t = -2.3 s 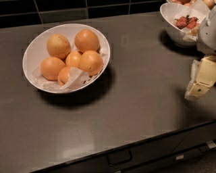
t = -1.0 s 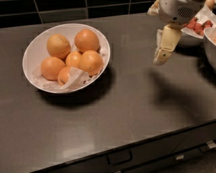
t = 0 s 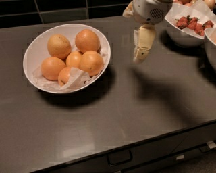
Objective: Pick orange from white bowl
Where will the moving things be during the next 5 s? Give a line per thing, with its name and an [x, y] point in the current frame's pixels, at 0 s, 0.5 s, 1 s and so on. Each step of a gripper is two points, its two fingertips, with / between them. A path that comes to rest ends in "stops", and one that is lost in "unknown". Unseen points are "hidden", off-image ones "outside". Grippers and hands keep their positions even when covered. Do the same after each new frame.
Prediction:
robot gripper: [137, 62]/[124, 15] [126, 59]/[111, 14] [124, 55]/[106, 9] [113, 45]/[90, 4] [100, 37]/[77, 0] [99, 37]/[76, 0] [100, 37]/[72, 0] [88, 31]/[55, 0] [84, 30]/[50, 0] [85, 32]/[50, 0] [87, 34]/[52, 0]

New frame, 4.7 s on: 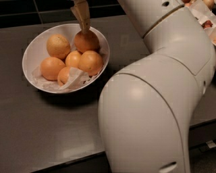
robot gripper: [85, 33]/[50, 0] [88, 36]/[52, 0] [90, 39]/[53, 0] [89, 43]/[53, 7] [87, 45]/[57, 15] [87, 44]/[56, 15] [88, 45]/[57, 16] [90, 48]/[59, 19] [92, 50]/[62, 22] [93, 51]/[63, 23] [93, 52]/[64, 25]

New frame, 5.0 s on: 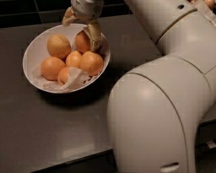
robot gripper: [93, 52]/[64, 25] [96, 50]/[67, 22] [97, 47]/[67, 19] [95, 48]/[66, 21] [94, 51]/[66, 24] [95, 51]/[67, 25] [95, 52]/[69, 26] [95, 52]/[68, 26] [95, 51]/[65, 27] [95, 50]/[62, 23] [96, 49]/[60, 21]

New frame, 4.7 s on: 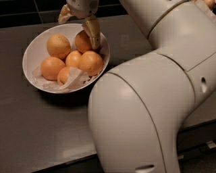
robot gripper: [95, 49]/[60, 22] [97, 48]/[60, 21] [98, 48]/[61, 21] [97, 45]/[62, 21] [96, 43]/[61, 19] [96, 42]/[61, 18] [97, 46]/[63, 20] [98, 46]/[62, 19] [98, 45]/[61, 18] [101, 48]/[65, 22] [103, 53]/[69, 27]

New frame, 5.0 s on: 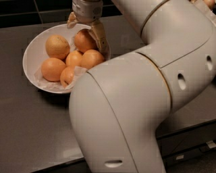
orange: [86, 41] [86, 41] [86, 41] [85, 41] [85, 41] [84, 40] [83, 40] [83, 40] stops
robot gripper: [103, 53]/[69, 27] [103, 54]/[72, 32] [102, 53]/[72, 33] [101, 52]/[71, 33] [99, 51]/[70, 33] [97, 50]/[71, 34] [96, 49]/[72, 34] [94, 49]/[73, 35] [94, 49]/[73, 35] [94, 48]/[73, 34] [94, 47]/[73, 33]

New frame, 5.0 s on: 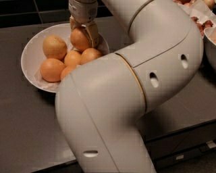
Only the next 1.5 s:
orange: [82, 39] [82, 37] [81, 34] [77, 31]
robot gripper: [94, 47]/[73, 33] [94, 47]/[72, 31] [92, 45]/[70, 27] [89, 42]/[66, 24]

